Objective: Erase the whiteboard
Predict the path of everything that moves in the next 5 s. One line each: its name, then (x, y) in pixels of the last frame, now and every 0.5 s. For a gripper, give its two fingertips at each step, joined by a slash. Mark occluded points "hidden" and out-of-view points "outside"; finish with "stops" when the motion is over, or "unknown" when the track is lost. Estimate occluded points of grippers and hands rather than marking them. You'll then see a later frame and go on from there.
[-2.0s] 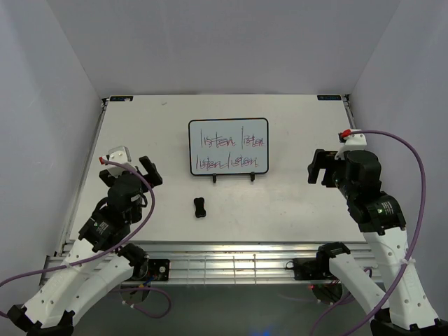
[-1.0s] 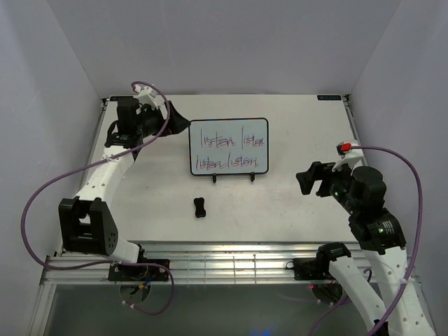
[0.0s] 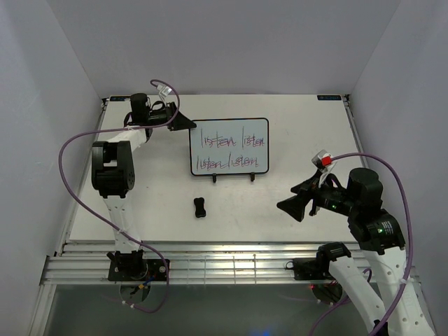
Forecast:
black eraser: (200, 207) (200, 207) (200, 207) (200, 207) (200, 207) (200, 207) (200, 207) (200, 206) hidden (212, 147) (205, 146)
robot's left gripper: (194, 125)/(196, 125) (197, 128)/(197, 128) (197, 130)/(197, 130) (196, 132)/(196, 132) stops
robot's right gripper: (277, 203)/(290, 189) (275, 203)/(285, 190) (264, 203)/(275, 191) (211, 209)/(230, 198) (190, 204)/(210, 195) (195, 209)/(206, 204) (196, 208)/(206, 203) (199, 203)/(205, 200) (210, 158)/(217, 154) (218, 144)/(224, 140) (208, 147)/(214, 144)

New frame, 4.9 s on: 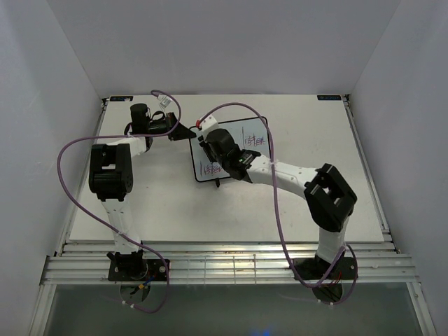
black eraser: (206, 146) (200, 143) (201, 139) (211, 148) (225, 146) (204, 150) (229, 143) (238, 139) (200, 134) (198, 136) (213, 152)
robot's right gripper: (209, 146)/(215, 142) (204, 137)/(210, 134) (203, 136)/(209, 133) (211, 150)/(217, 147) (230, 147)/(236, 145) (202, 146)/(208, 143) (229, 143)/(235, 142) (235, 139)/(241, 137) (201, 132)/(207, 130) (198, 134)/(204, 132) (215, 153)/(222, 151)

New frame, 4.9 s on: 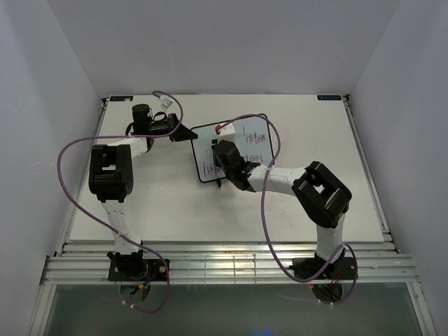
black eraser: (216, 150) (188, 159) (228, 148) (211, 139) (200, 143) (220, 141) (255, 138) (244, 141) (259, 144) (248, 139) (244, 132)
robot's right gripper: (216, 150)/(222, 149) (187, 157)/(193, 155) (226, 149)/(232, 147) (213, 140)/(219, 138) (201, 144)/(207, 141) (210, 152)/(215, 150) (260, 141)/(266, 140) (243, 142)/(249, 141) (255, 147)/(261, 146) (245, 145)/(250, 144) (235, 128)/(241, 127)

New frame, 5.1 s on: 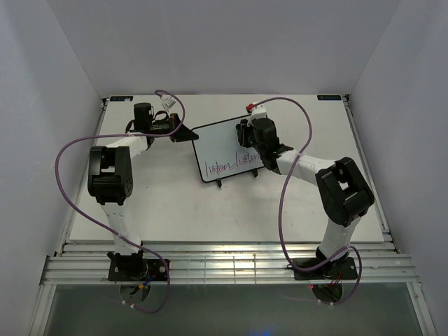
black eraser: (244, 131) (257, 134) (244, 124) (263, 134) (264, 131) (246, 122) (256, 125) (269, 136) (268, 131) (268, 125) (263, 154)
robot's right gripper: (240, 132)/(246, 131) (253, 136)/(258, 136) (240, 126)/(246, 125) (264, 139)/(270, 140) (256, 133)/(262, 132) (238, 124)/(244, 122) (252, 127)/(258, 127) (268, 146)/(274, 146) (266, 142)/(272, 142) (263, 129)/(268, 128) (260, 160)/(265, 158)

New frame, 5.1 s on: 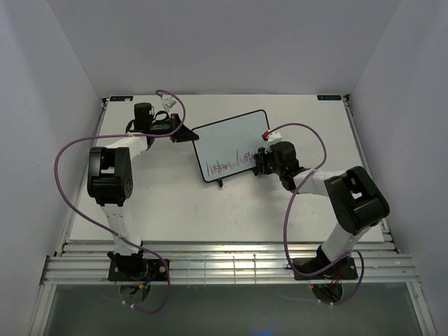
whiteboard: (234, 146) (231, 143) (239, 142) (243, 140) (247, 146) (238, 171) (230, 195) (234, 205) (237, 211) (237, 219) (237, 222)
black eraser: (262, 159) (251, 155) (254, 151) (271, 165) (278, 171) (264, 182) (240, 204) (221, 222) (245, 217) (237, 224) (237, 224)
robot's left gripper: (199, 138)/(199, 138) (194, 136)/(194, 136) (203, 132)/(203, 133) (206, 122)/(206, 122) (216, 119)/(216, 119) (203, 171)/(203, 171) (196, 189)/(196, 189) (198, 197)/(198, 197) (198, 199)/(199, 199) (197, 206)/(197, 206) (196, 203)/(196, 203)
robot's right gripper: (256, 162)/(261, 160) (248, 159)/(253, 157) (249, 150)/(255, 148) (269, 164)/(275, 162) (277, 171)/(283, 169) (261, 178)/(265, 175) (231, 214)/(235, 210) (214, 226)/(219, 222) (254, 210)/(260, 209) (221, 234)/(226, 230) (232, 224)/(237, 221)

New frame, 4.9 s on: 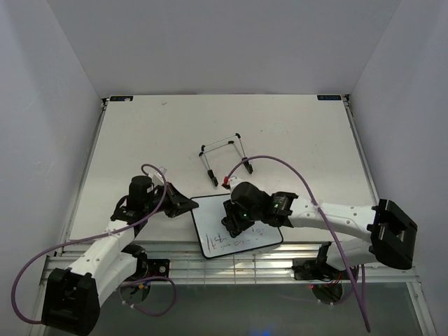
whiteboard: (237, 223) (237, 216) (237, 214) (236, 213) (235, 211) (227, 211) (229, 214) (229, 212) (226, 207) (228, 208) (230, 210)
black eraser: (230, 227) (268, 214) (251, 219) (261, 212) (263, 210) (234, 215) (217, 226) (193, 234) (202, 227) (223, 215) (223, 217)
robot's left gripper: (196, 204)/(196, 204) (196, 198)/(196, 198) (196, 197)/(196, 197) (196, 197)/(196, 197) (196, 195)/(196, 195) (190, 190)/(190, 190) (190, 194)/(190, 194) (189, 194)/(189, 194) (188, 195)/(188, 194) (189, 198)/(189, 198) (191, 197)/(191, 197)
robot's right gripper: (227, 227)/(232, 224) (264, 214)/(269, 213) (247, 219)/(252, 217) (257, 211)/(262, 210) (258, 210)/(263, 209) (228, 216)/(232, 214) (212, 226)/(216, 223) (190, 234)/(195, 230) (201, 225)/(206, 222) (223, 214)/(228, 211) (235, 218)/(240, 215)

